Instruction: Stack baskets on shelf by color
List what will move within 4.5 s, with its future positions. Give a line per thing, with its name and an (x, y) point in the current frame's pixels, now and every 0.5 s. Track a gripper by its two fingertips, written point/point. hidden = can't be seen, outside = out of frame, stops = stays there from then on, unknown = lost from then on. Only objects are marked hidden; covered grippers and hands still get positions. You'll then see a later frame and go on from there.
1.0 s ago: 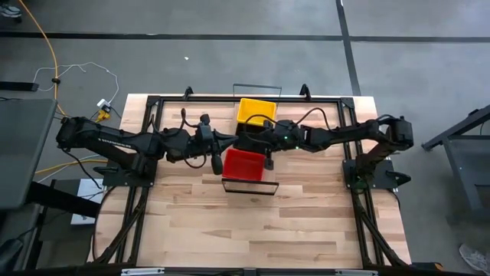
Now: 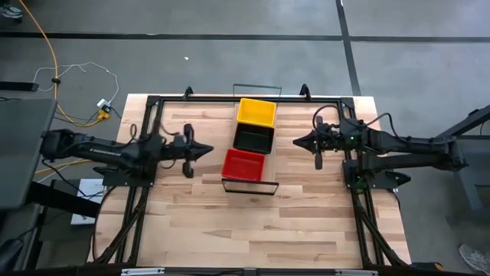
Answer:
robot's left gripper: (214, 148)/(214, 148) (198, 157)/(198, 157) (195, 157)/(195, 157) (195, 158)/(195, 158) (194, 162)/(194, 162) (192, 169)/(192, 169) stops
robot's right gripper: (293, 142)/(293, 142) (297, 148)/(297, 148) (315, 153)/(315, 153) (307, 160)/(307, 160) stops

